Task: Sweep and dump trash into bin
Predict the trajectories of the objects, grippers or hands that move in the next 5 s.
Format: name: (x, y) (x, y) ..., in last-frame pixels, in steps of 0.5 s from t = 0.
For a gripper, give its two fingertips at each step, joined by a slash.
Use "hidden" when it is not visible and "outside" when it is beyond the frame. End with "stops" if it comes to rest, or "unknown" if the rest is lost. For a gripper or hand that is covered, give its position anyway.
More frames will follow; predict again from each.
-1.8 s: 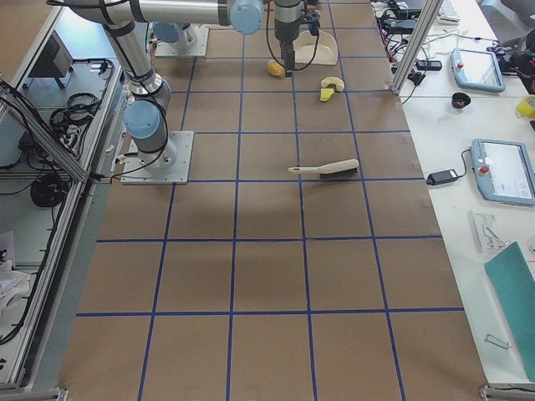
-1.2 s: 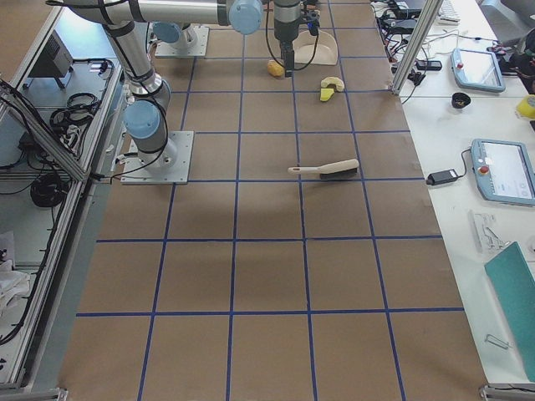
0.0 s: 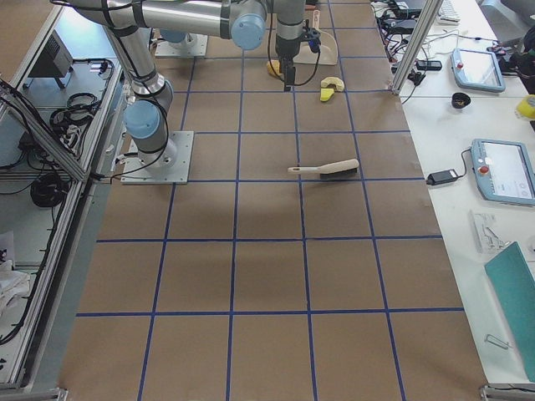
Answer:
beige hand brush with black bristles: (329, 169) (329, 169) (329, 169) (329, 169) (329, 169) (329, 169) (329, 169) (329, 169) (330, 163) (331, 155) (332, 148)
robot's left gripper: outside outside outside outside outside (319, 5)/(335, 4) (317, 18)/(332, 18) (313, 27)/(326, 28) (312, 24)/(323, 25) (314, 24)/(320, 24) (316, 22)/(322, 22)
robot's right gripper: (282, 73)/(287, 90) (287, 94)/(292, 112) (292, 129)/(300, 147) (302, 160)/(313, 176) (303, 169)/(311, 186) (296, 164)/(304, 181) (294, 165)/(301, 180) (293, 167)/(298, 180) (294, 171)/(297, 177) (295, 170)/(297, 175) (297, 156)/(298, 162)

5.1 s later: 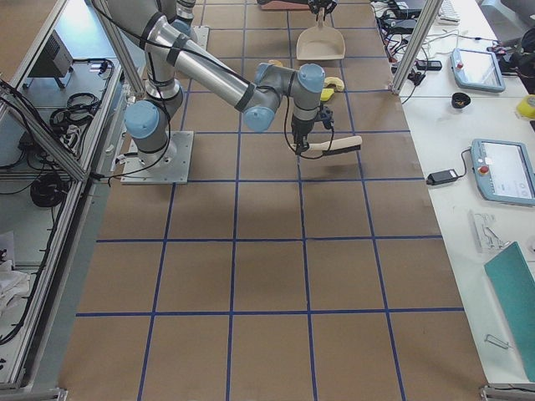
beige hand brush with black bristles: (332, 146) (325, 126) (319, 110) (317, 102) (314, 97) (316, 95) (317, 92) (317, 86) (316, 78) (315, 72) (315, 77)
beige dustpan: (321, 41) (325, 45) (328, 50) (329, 58) (327, 62) (332, 61) (336, 61) (335, 64) (332, 68) (329, 71) (329, 61)
pale yellow curved peel: (334, 83) (334, 83) (334, 83) (334, 83) (334, 84) (334, 84) (333, 83) (332, 79) (332, 75) (332, 70) (332, 61)
robot's left gripper: (318, 21)/(324, 21) (319, 22)/(325, 22) (321, 28)/(327, 27) (323, 37)/(329, 37) (323, 40)/(329, 40) (327, 36)/(333, 36) (331, 36)/(337, 36) (330, 39)/(337, 39) (329, 43)/(335, 43) (328, 47)/(334, 48) (328, 50)/(334, 51)
robot's right gripper: (297, 151)/(298, 156) (291, 123)/(291, 128) (287, 104)/(287, 109) (284, 95)/(285, 99) (284, 92)/(284, 96) (287, 94)/(287, 98) (288, 86)/(287, 90) (286, 82)/(286, 86) (286, 68)/(286, 73) (286, 64)/(285, 68) (282, 69)/(281, 72)

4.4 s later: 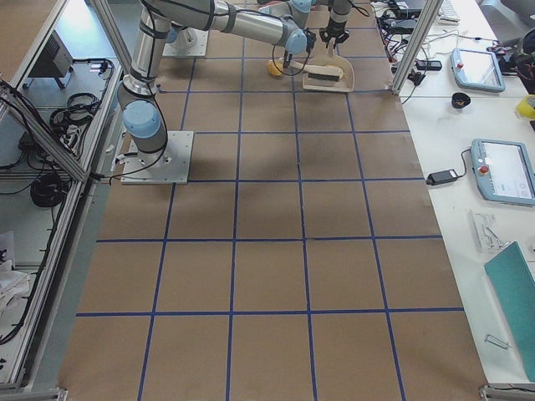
beige hand brush with black bristles: (315, 72) (315, 76) (316, 81) (311, 84) (291, 84) (271, 83) (259, 80) (256, 79) (259, 77) (263, 67) (267, 58)
beige dustpan: (329, 72) (329, 62) (329, 52) (325, 43) (310, 40) (295, 36) (280, 40) (275, 43) (273, 48) (277, 55) (282, 60)
orange-brown potato-like lump: (275, 68) (275, 68) (275, 68) (275, 68) (275, 68) (275, 68) (275, 68) (275, 68) (276, 68) (278, 63) (278, 58)
pale yellow curved peel: (332, 71) (332, 62) (332, 53) (329, 45) (314, 41) (300, 36) (286, 40) (281, 43) (280, 48) (283, 54) (286, 60)
yellow sponge piece: hidden hidden hidden (322, 47) (307, 43) (293, 39) (279, 43) (274, 46) (272, 52) hidden hidden
robot's left gripper: (328, 47)/(334, 48) (328, 50)/(334, 51) (330, 40)/(336, 41) (320, 20)/(326, 21) (300, 12)/(305, 13) (288, 13)/(294, 13) (277, 15)/(283, 15) (266, 25)/(272, 25) (271, 27)/(277, 27) (279, 29)/(285, 29) (281, 36)/(287, 37)
robot's right gripper: (287, 64)/(285, 68) (282, 68)/(281, 72) (284, 74)/(284, 77) (278, 82)/(279, 86) (249, 81)/(249, 86) (236, 75)/(235, 79) (230, 71)/(229, 75) (226, 70)/(225, 73) (232, 68)/(231, 71) (236, 57)/(235, 61) (237, 53)/(236, 57)

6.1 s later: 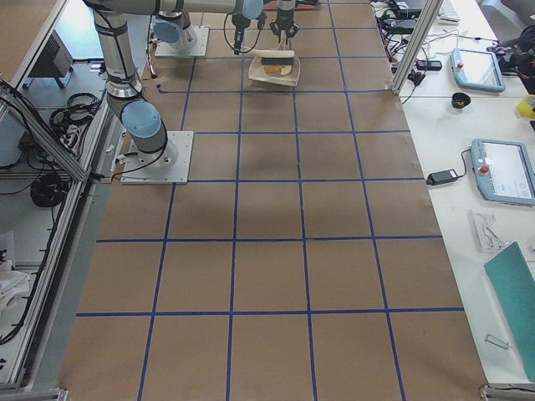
beige hand brush with black bristles: (270, 57) (288, 78) (307, 99) (318, 120) (322, 140) (326, 160) (325, 163) (324, 166) stops
beige dustpan: (276, 65) (282, 42) (289, 20) hidden hidden hidden hidden hidden hidden hidden hidden
orange-brown potato-like lump: (273, 67) (279, 43) (286, 20) hidden hidden hidden hidden hidden hidden hidden hidden
pale yellow curved peel: (284, 68) (290, 44) (296, 20) hidden hidden hidden hidden hidden hidden hidden hidden
robot's left gripper: (281, 42)/(287, 43) (289, 25)/(295, 25) outside outside outside outside outside outside outside outside outside
robot's right gripper: (238, 52)/(238, 56) (247, 61)/(246, 64) (268, 84)/(268, 89) (286, 116)/(286, 121) (289, 139)/(289, 145) (291, 154)/(291, 160) (292, 161)/(292, 166) (288, 165)/(289, 170) (291, 165)/(292, 170) (295, 162)/(296, 172) (297, 159)/(298, 171)

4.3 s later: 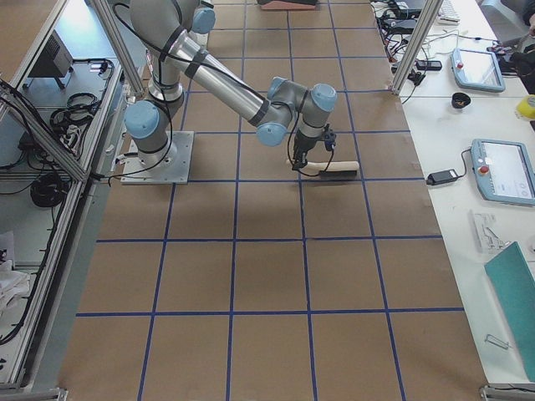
robot's left gripper: outside outside outside outside outside outside outside outside outside (328, 8)/(334, 8) (327, 13)/(333, 13)
robot's right gripper: (294, 165)/(295, 171) (296, 160)/(297, 172) (300, 150)/(301, 168) (301, 133)/(302, 151) (299, 106)/(299, 125) (296, 77)/(298, 95) (290, 61)/(294, 79) (287, 63)/(289, 81) (282, 70)/(285, 86) (283, 66)/(287, 82) (286, 63)/(289, 79)

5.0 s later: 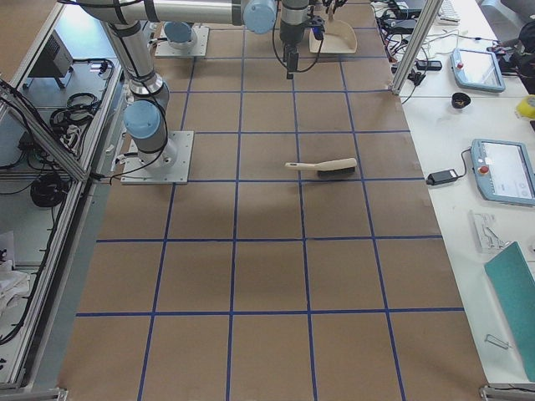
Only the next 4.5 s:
beige dustpan: (333, 35) (326, 40) (319, 46) stops
robot's left gripper: (328, 13)/(333, 13) (321, 21)/(327, 21) (314, 23)/(320, 24) (314, 23)/(319, 24) (311, 21)/(325, 22) (315, 12)/(331, 12) outside outside outside outside

